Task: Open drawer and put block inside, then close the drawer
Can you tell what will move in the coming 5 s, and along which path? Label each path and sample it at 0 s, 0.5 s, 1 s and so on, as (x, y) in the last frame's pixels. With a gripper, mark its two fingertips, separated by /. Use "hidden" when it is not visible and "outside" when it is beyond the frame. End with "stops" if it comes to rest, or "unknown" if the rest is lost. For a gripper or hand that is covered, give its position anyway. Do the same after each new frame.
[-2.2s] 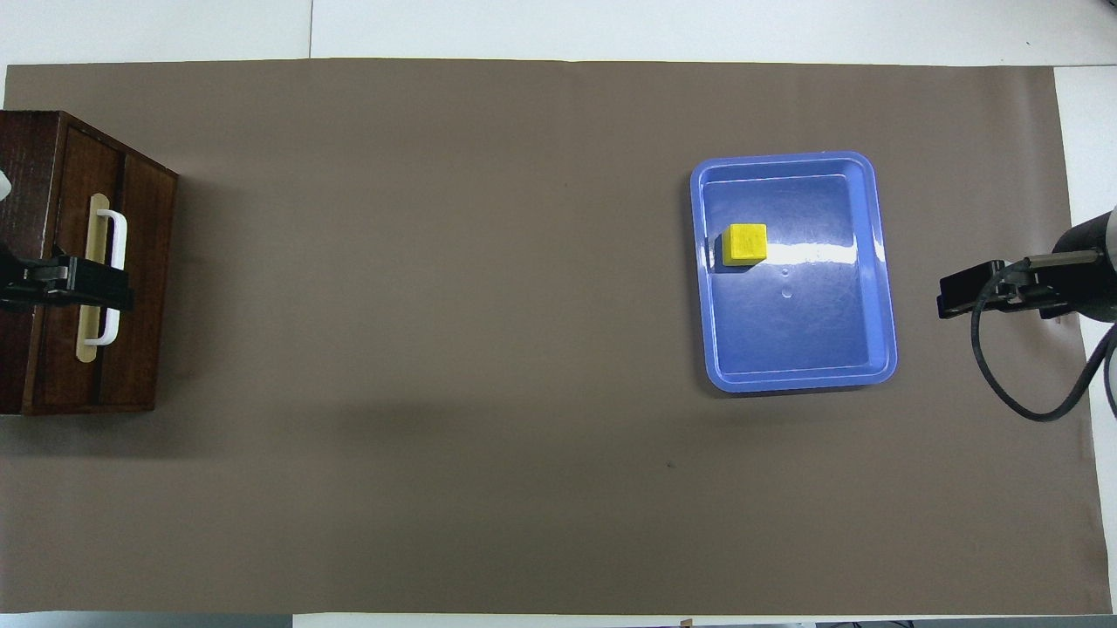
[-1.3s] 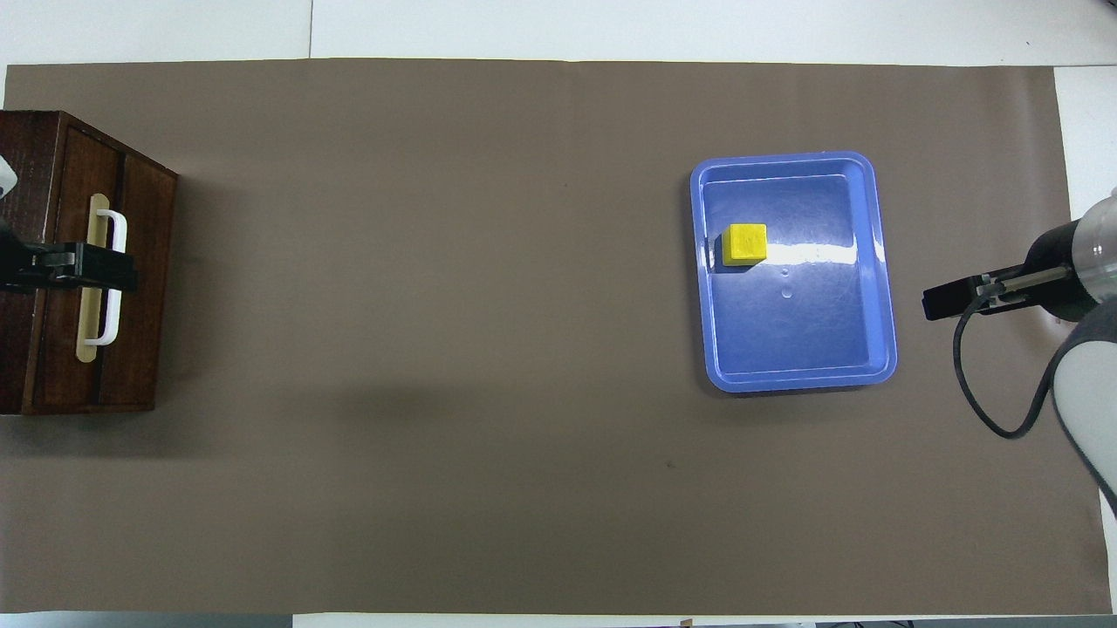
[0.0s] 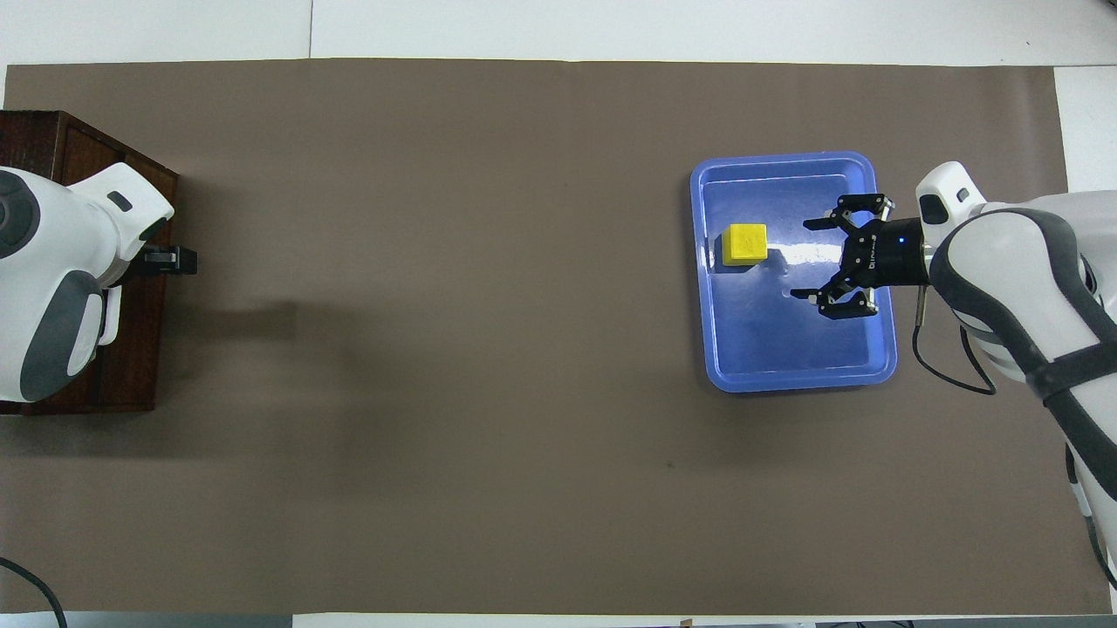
yellow block: (745, 244) (745, 244) (745, 244) (745, 246) (745, 250) (741, 243) (736, 224) (655, 208) (518, 232) (473, 241) (468, 241)
wooden drawer with white handle: (73, 265) (76, 265) (110, 263) (135, 263) (145, 263) stops
robot's left gripper: (172, 263)/(89, 261) (189, 262)/(110, 264) (269, 254)/(193, 257) (329, 255)/(257, 263) (357, 258)/(286, 268) (337, 210)/(263, 243) (292, 208)/(244, 289) (318, 211)/(311, 309) (357, 211)/(362, 292) (414, 231)/(422, 308) (430, 208)/(441, 288)
robot's right gripper: (804, 228)/(793, 291) (770, 207)/(764, 269) (757, 211)/(755, 273) (750, 226)/(750, 287) (752, 228)/(752, 287) (746, 233)/(745, 269) (742, 203)/(742, 242) (658, 184)/(660, 228) (522, 207)/(523, 254) (473, 216)/(474, 264) (474, 215)/(475, 263)

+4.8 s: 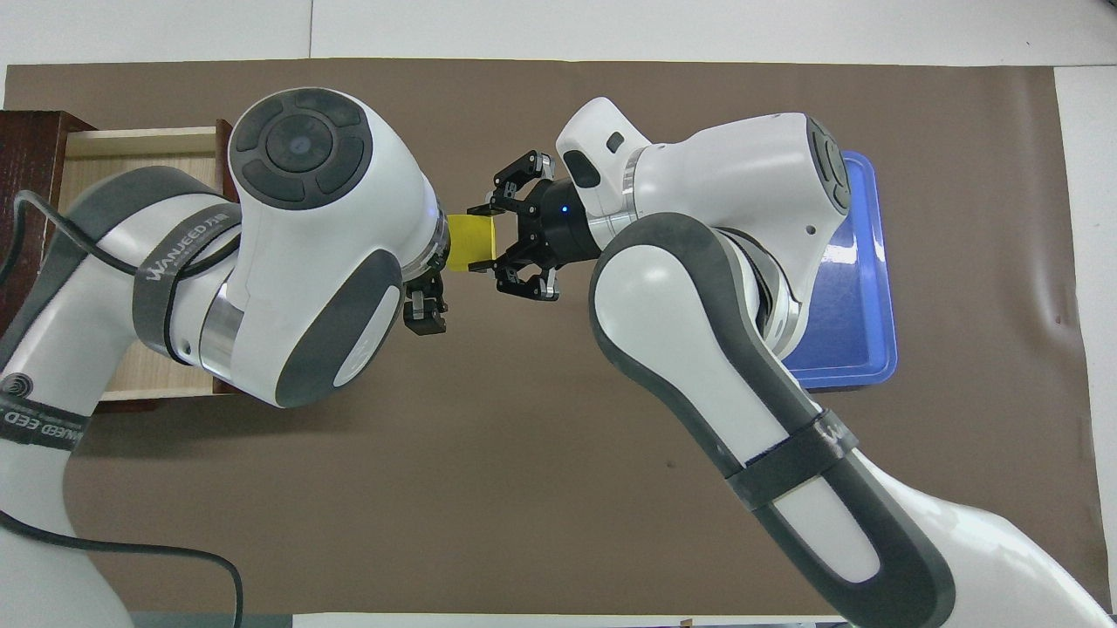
yellow block: (468, 241) (469, 241) (474, 238) (476, 238) (479, 240) (430, 223) (180, 209) (112, 253) (162, 298) stops
robot's left gripper: (426, 225)/(435, 304) (434, 198)/(446, 278) (446, 201)/(456, 280) (450, 216)/(456, 263) (453, 216)/(459, 262) (409, 200)/(415, 248) (154, 175)/(158, 226) (93, 236)/(92, 283) (139, 273)/(139, 316) (139, 265)/(140, 323) (118, 214)/(125, 295)
robot's right gripper: (473, 216)/(474, 264) (474, 215)/(475, 263) (476, 214)/(477, 262) (479, 214)/(480, 261) (487, 197)/(488, 271) (536, 178)/(531, 258) (722, 147)/(708, 220) (854, 138)/(834, 212) (968, 161)/(925, 228) (1065, 250)/(978, 278) (1066, 277)/(968, 283)

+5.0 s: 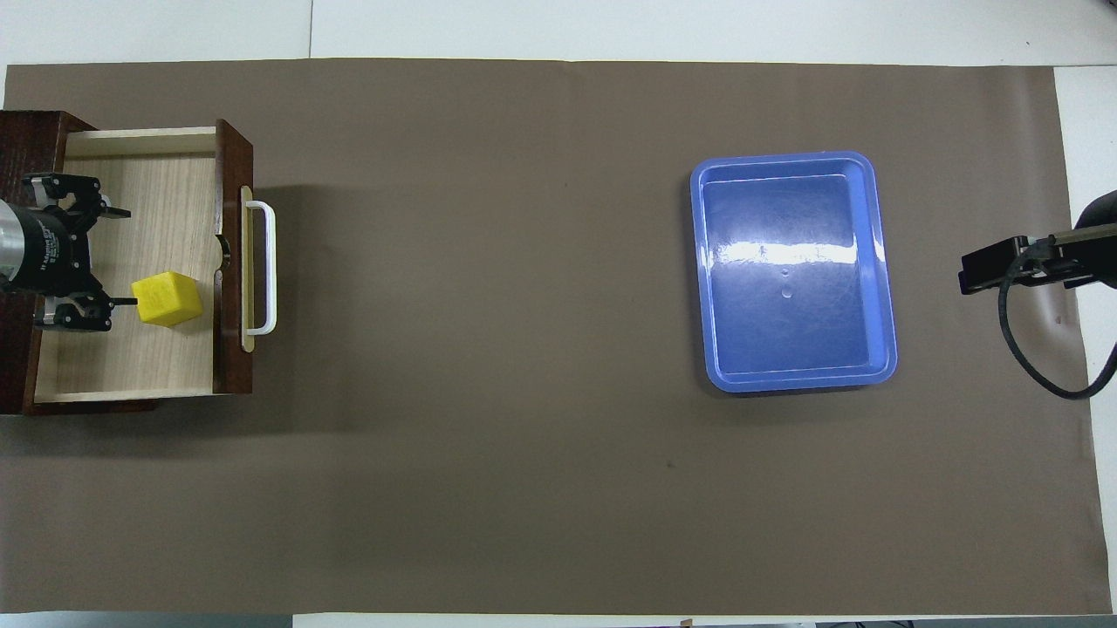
yellow block: (166, 298) (166, 298) (155, 301) (53, 299) hidden hidden hidden hidden hidden hidden hidden
wooden drawer with white handle: (145, 263) (145, 263) (136, 263) (88, 263) (75, 262) stops
robot's left gripper: (115, 216)/(122, 297) (250, 225)/(248, 297) (228, 226)/(226, 297) (115, 221)/(123, 293) (79, 221)/(88, 293) (32, 173)/(31, 259) (94, 238)/(14, 302) (128, 263)/(35, 292) (137, 279)/(42, 292) (137, 271)/(42, 282) (141, 270)/(45, 280)
robot's right gripper: (1066, 277)/(969, 283) (1047, 277)/(954, 281) stops

